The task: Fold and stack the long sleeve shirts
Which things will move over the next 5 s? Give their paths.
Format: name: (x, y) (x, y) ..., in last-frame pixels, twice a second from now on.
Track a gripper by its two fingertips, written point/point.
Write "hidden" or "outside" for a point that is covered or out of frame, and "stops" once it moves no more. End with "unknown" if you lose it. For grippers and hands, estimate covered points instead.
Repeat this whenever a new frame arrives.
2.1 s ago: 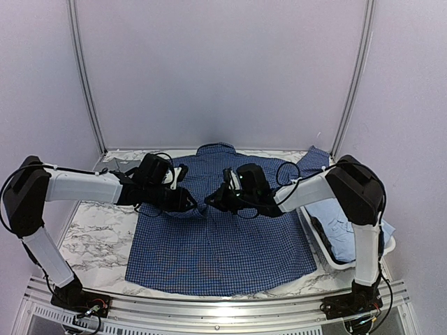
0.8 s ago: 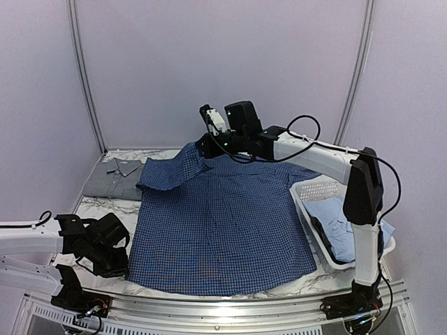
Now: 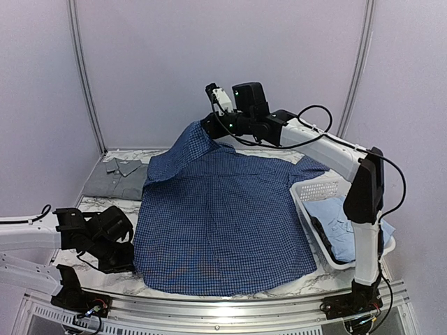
blue checked long sleeve shirt: (223, 217) (233, 215) (239, 214) (242, 215) (242, 219) (241, 223) (240, 223) (238, 222) (237, 221) (235, 220) (233, 219)
robot's left gripper: (134, 269)/(134, 269) (158, 251)/(158, 251) (186, 251)/(186, 251) (202, 260)/(202, 260) (200, 262)/(211, 266) (178, 179)/(190, 177) (172, 159)/(182, 158) (180, 162)/(189, 160) (183, 153)/(183, 153) (173, 150)/(182, 144) (162, 145)/(170, 140)
robot's right gripper: (203, 124)/(203, 124) (240, 99)/(240, 99) (264, 91)/(264, 91) (264, 100)/(264, 100) (254, 123)/(254, 123) (246, 163)/(246, 163) (245, 177)/(245, 177) (243, 185)/(243, 185) (245, 193)/(245, 193) (245, 191)/(245, 191) (240, 167)/(240, 167)

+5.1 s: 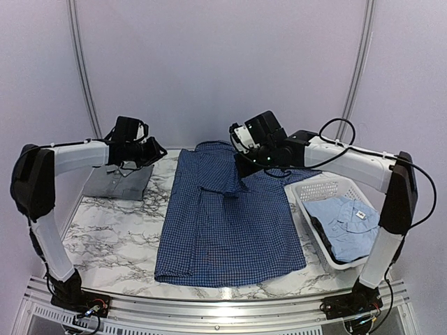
blue checked long sleeve shirt: (232, 219) (232, 219) (232, 219) (232, 219) (232, 219) (232, 219) (232, 219) (232, 219) (232, 219) (226, 219) (212, 217)
robot's left gripper: (162, 156)/(166, 153) (171, 213)/(173, 212) (166, 230)/(169, 229) (159, 225)/(162, 224) (157, 226)/(161, 224) (154, 228)/(164, 225) (155, 221)/(165, 218) (166, 194)/(178, 191) (169, 190)/(178, 188) (172, 192)/(173, 191) (152, 187)/(152, 187)
robot's right gripper: (237, 165)/(237, 165) (205, 179)/(205, 179) (182, 220)/(182, 220) (178, 236)/(178, 236) (173, 241)/(177, 237) (175, 235)/(182, 230) (184, 243)/(186, 241) (193, 246)/(197, 244) (204, 220)/(209, 218) (212, 214)/(218, 212) (230, 211)/(236, 209)

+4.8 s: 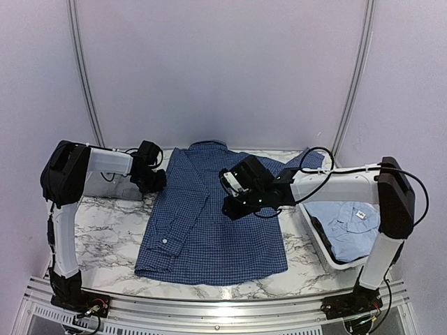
blue checked long sleeve shirt: (217, 218) (202, 216) (202, 217) (202, 218) stops
white plastic laundry basket: (341, 223) (341, 223) (341, 223) (341, 223) (341, 223) (341, 223) (341, 223) (341, 223) (346, 223) (355, 222) (355, 222)
light blue shirt: (349, 228) (349, 228) (349, 228) (349, 228) (349, 228) (349, 228) (349, 228) (349, 228) (353, 228) (360, 227) (360, 227)
robot's left gripper: (161, 189)/(161, 189) (148, 187)/(152, 186) (149, 173)/(158, 171) (163, 172)/(173, 170) (172, 178)/(182, 177) (186, 189)/(196, 189) (200, 200)/(211, 201) (197, 205)/(207, 207) stops
robot's right gripper: (224, 211)/(230, 209) (243, 225)/(249, 223) (249, 249)/(252, 247) (256, 269)/(258, 269) (253, 233)/(260, 231) (278, 158)/(287, 159) (292, 145)/(301, 147) (257, 183)/(267, 184) (274, 187)/(284, 189) (289, 173)/(299, 175) (280, 166)/(292, 168)

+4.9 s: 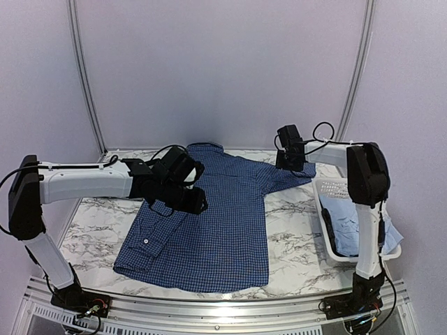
robot's left gripper: (196, 205)/(207, 207) (196, 206)/(207, 208) (197, 205)/(207, 207) (198, 204)/(208, 206) (187, 195)/(198, 195) (185, 199)/(195, 196) (186, 196)/(197, 192) (182, 192)/(192, 188) (181, 192)/(192, 187) (190, 189)/(201, 184) (195, 189)/(205, 182)
robot's right gripper: (282, 164)/(294, 165) (282, 163)/(293, 164) (284, 166)/(290, 167) (287, 163)/(287, 163) (255, 138)/(255, 138) (240, 194)/(240, 194) (241, 182)/(249, 179) (225, 170)/(239, 167) (240, 178)/(240, 178) (236, 162)/(236, 162) (235, 170)/(235, 170)

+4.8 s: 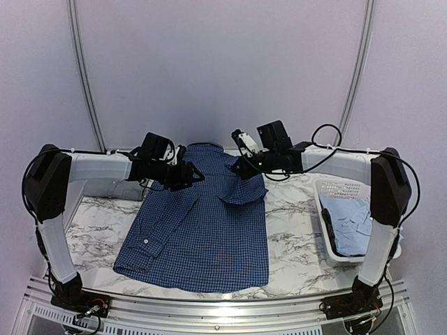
robot's left gripper: (192, 185)/(204, 179) (204, 207)/(215, 199) (202, 207)/(213, 198) (196, 195)/(208, 187) (191, 194)/(202, 186) (192, 194)/(204, 186) (203, 187)/(215, 180) (208, 184)/(221, 178) (215, 182)/(217, 180) (203, 167)/(203, 167) (186, 134)/(186, 134)
robot's right gripper: (232, 169)/(232, 169) (256, 189)/(256, 189) (252, 189)/(265, 186) (226, 188)/(241, 180) (241, 198)/(249, 195) (243, 194)/(244, 193) (230, 182)/(231, 181) (223, 187)/(224, 187) (222, 190)/(225, 188) (238, 185)/(249, 182) (255, 233)/(266, 231)

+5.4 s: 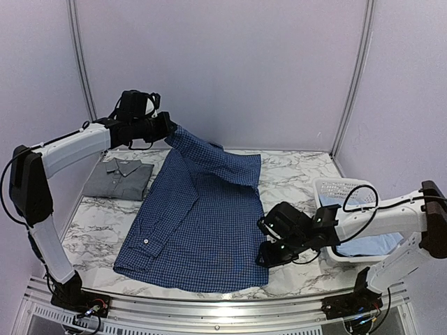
blue checked long sleeve shirt: (198, 220) (198, 219) (198, 218) (204, 217) (199, 216) (190, 215) (188, 215) (186, 214) stops
robot's left gripper: (176, 127)/(176, 127) (173, 124)/(173, 124) (173, 118)/(173, 118) (179, 112)/(179, 112) (169, 106)/(169, 106) (144, 108)/(144, 108) (136, 112)/(136, 112) (135, 105)/(135, 105) (131, 103)/(131, 103) (131, 105)/(131, 104) (132, 101)/(132, 101)
robot's right gripper: (257, 262)/(265, 261) (262, 279)/(268, 278) (268, 278)/(268, 278) (287, 270)/(287, 270) (256, 270)/(256, 270) (222, 269)/(222, 269) (203, 271)/(203, 271) (199, 270)/(199, 270) (190, 268)/(190, 268) (184, 268)/(184, 268) (181, 268)/(181, 268)

